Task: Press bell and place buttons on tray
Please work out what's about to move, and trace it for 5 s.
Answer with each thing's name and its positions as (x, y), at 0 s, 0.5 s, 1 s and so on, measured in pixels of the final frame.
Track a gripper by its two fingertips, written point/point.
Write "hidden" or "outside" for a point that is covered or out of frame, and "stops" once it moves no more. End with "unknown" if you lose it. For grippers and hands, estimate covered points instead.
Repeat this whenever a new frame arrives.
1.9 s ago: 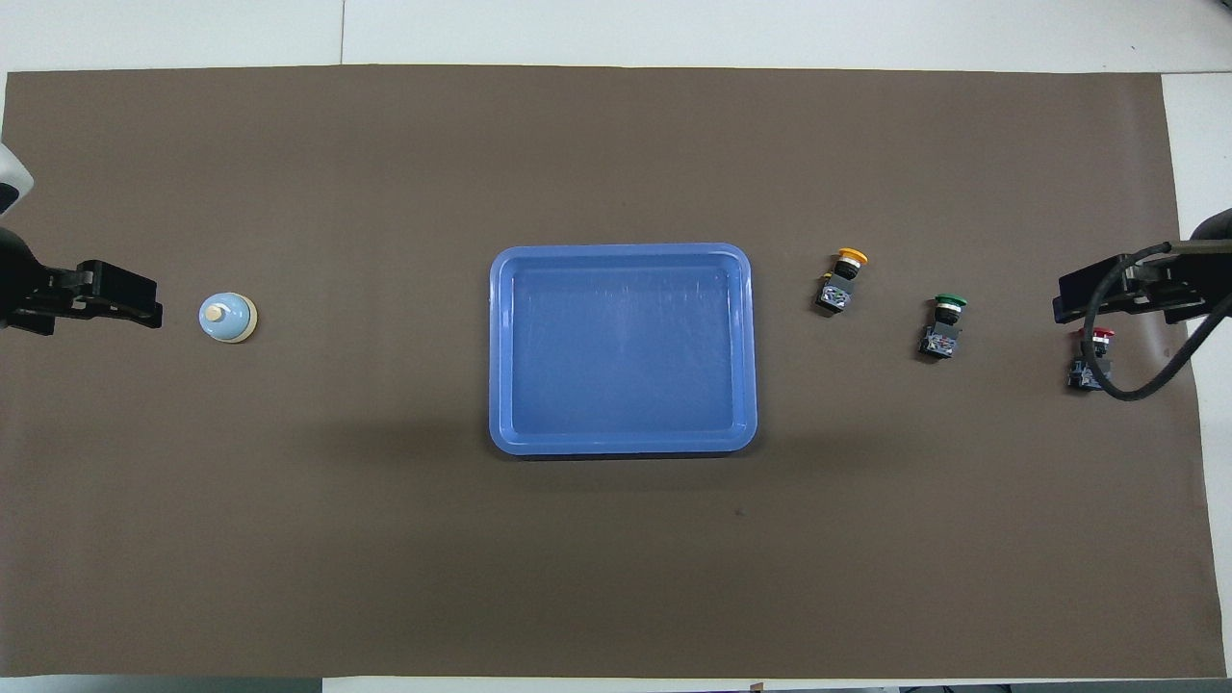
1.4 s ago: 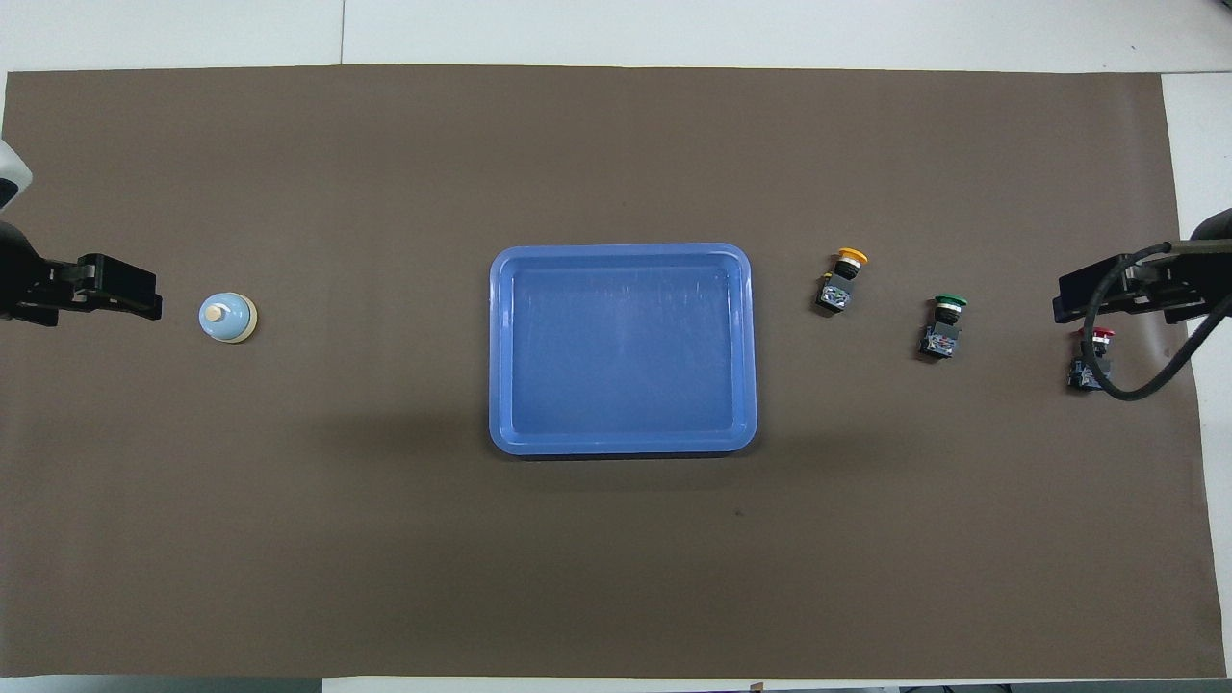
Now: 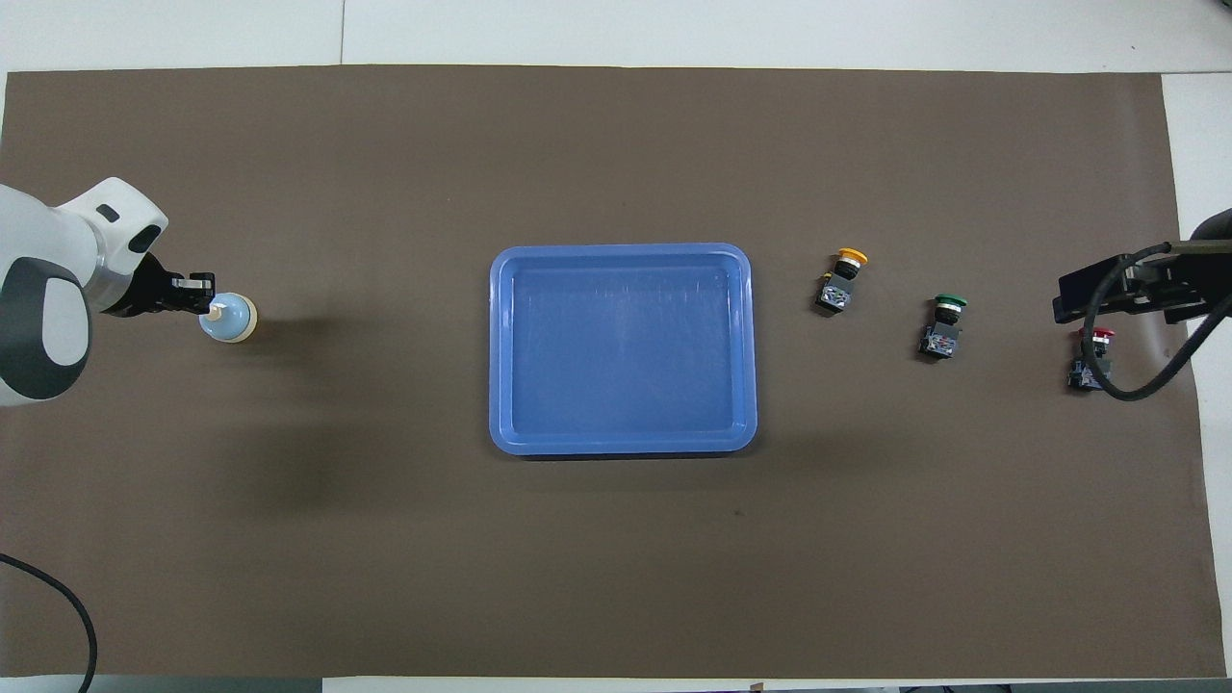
robot's left gripper: (186, 296)/(186, 297) (195, 303)/(194, 303) (137, 307)/(112, 309) (130, 323)/(31, 331) (155, 335)/(54, 341) (146, 331)/(43, 339) stops
robot's right gripper: (1169, 309)/(1064, 309) (1169, 309)/(1064, 309) (1169, 314)/(1065, 314) (1168, 314)/(1063, 314) (1123, 308)/(1021, 301) (956, 291)/(876, 268) (877, 286)/(814, 260) (866, 286)/(808, 261) (843, 287)/(817, 276) (795, 269)/(764, 261) (698, 322)/(668, 324)

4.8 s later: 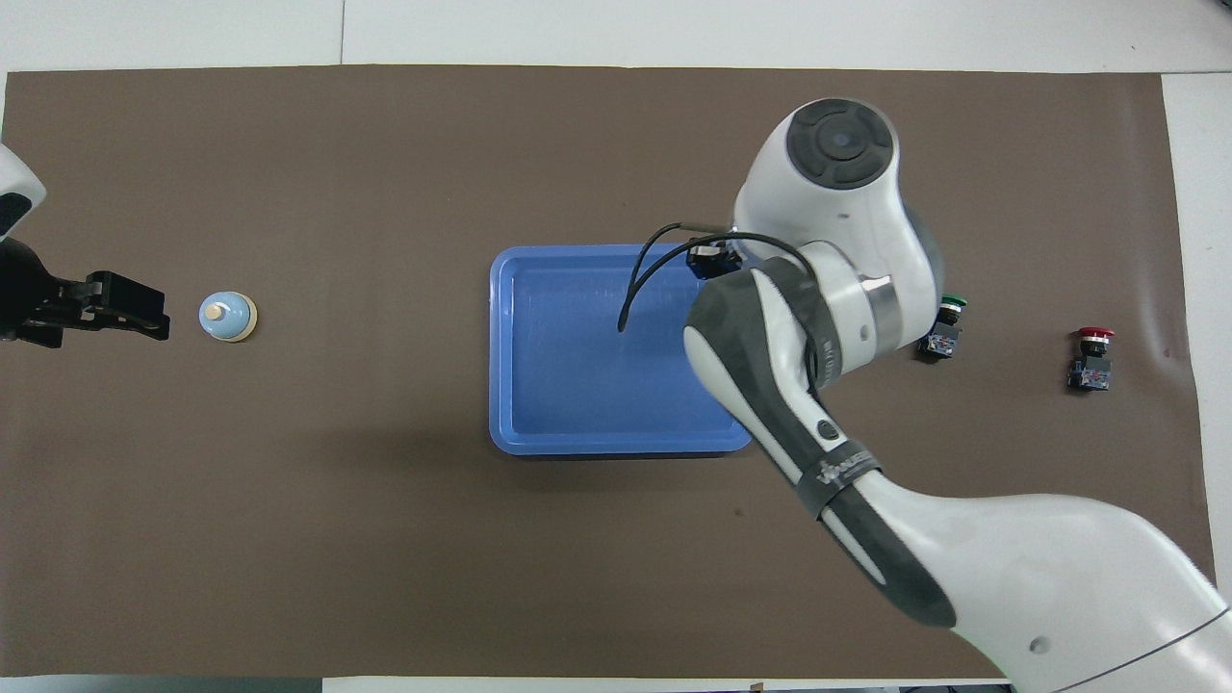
green-capped push button: (943, 327) (943, 327) (943, 327) hidden (943, 327) hidden hidden hidden hidden hidden (612, 341)
robot's right gripper: (705, 313)/(674, 312) (693, 340)/(665, 343) (722, 328)/(662, 325) (920, 277)/(847, 256) (978, 309)/(912, 290) (958, 328)/(904, 313) (937, 323)/(908, 317) (821, 292)/(789, 285) (649, 325)/(620, 319) (630, 338)/(602, 332) (658, 339)/(596, 325)

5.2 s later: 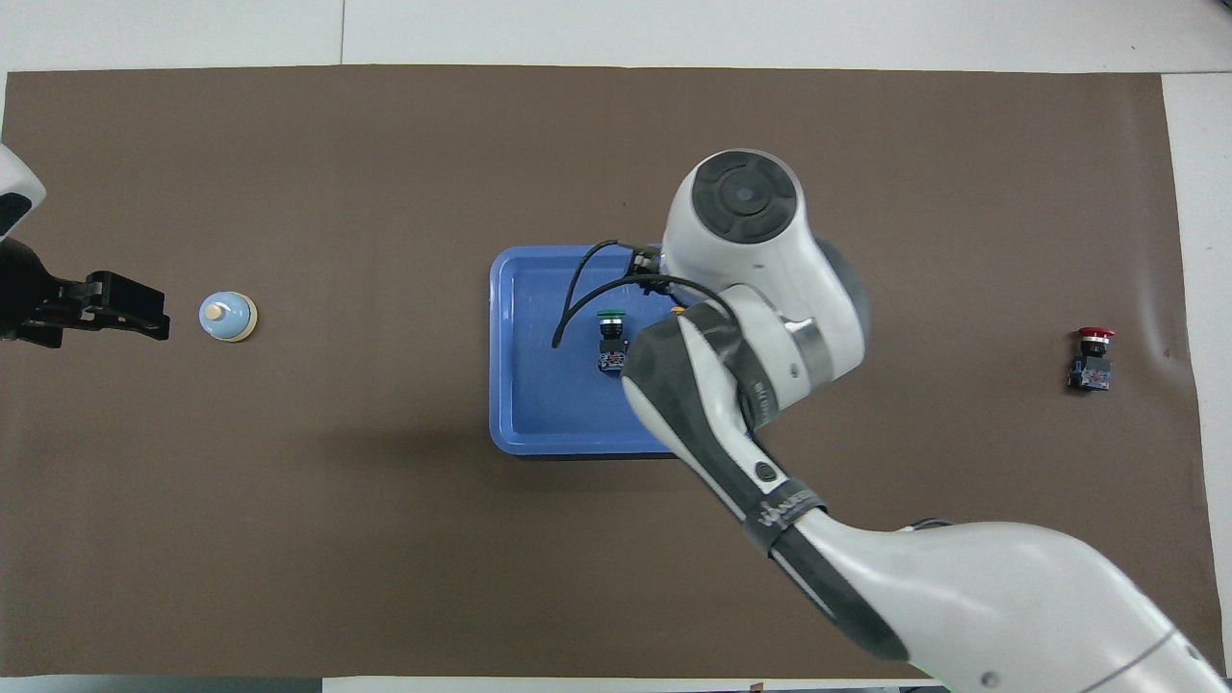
red-capped push button: (1091, 360) (1091, 360) (1091, 360) (1091, 360) (1086, 358) (1017, 329) hidden hidden hidden hidden hidden
robot's right gripper: (723, 308)/(653, 285) (1023, 267)/(941, 248) (1147, 323)/(1073, 307) (1128, 354)/(1058, 339) (1100, 363)/(1066, 356) (1066, 335)/(1034, 330) (852, 294)/(816, 285) (638, 351)/(607, 343) (570, 365)/(540, 359) (573, 361)/(545, 354) (596, 363)/(532, 346)

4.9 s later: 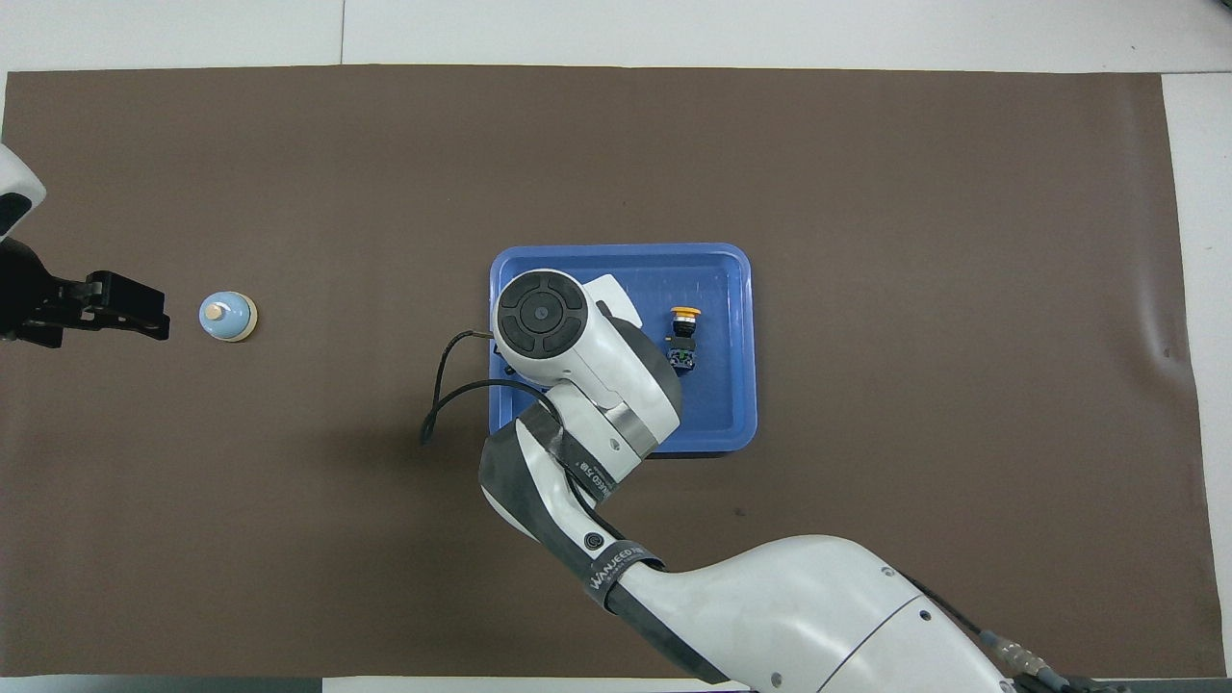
robot's left gripper: (145, 322)/(41, 332) (145, 322)/(41, 332) (145, 322)/(41, 332) (145, 322)/(41, 332) (145, 322)/(41, 332) (145, 322)/(41, 332) (145, 322)/(41, 332) (145, 322)/(41, 332) (145, 322)/(41, 332) (144, 322)/(40, 332) (87, 317)/(46, 323)
robot's right gripper: (592, 365)/(533, 350) (677, 288)/(605, 256) (899, 249)/(810, 225) (1083, 255)/(983, 248) (1135, 320)/(1027, 315) (1152, 306)/(1047, 302) stops

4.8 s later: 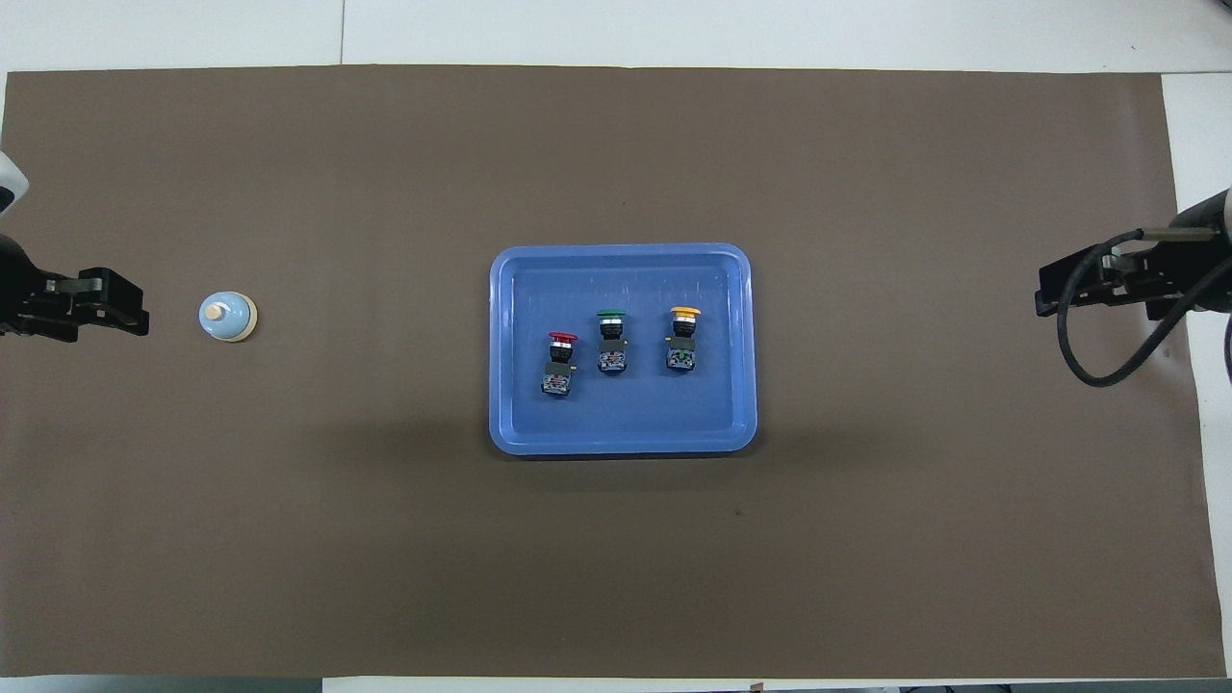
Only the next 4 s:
robot's left gripper: (128, 317)/(51, 326) (79, 320)/(78, 320) (118, 299)/(118, 299) (166, 306)/(165, 306) (202, 312)/(201, 313) (183, 302)/(182, 302) (132, 307)/(109, 310) (133, 330)/(34, 341) (126, 332)/(23, 344)

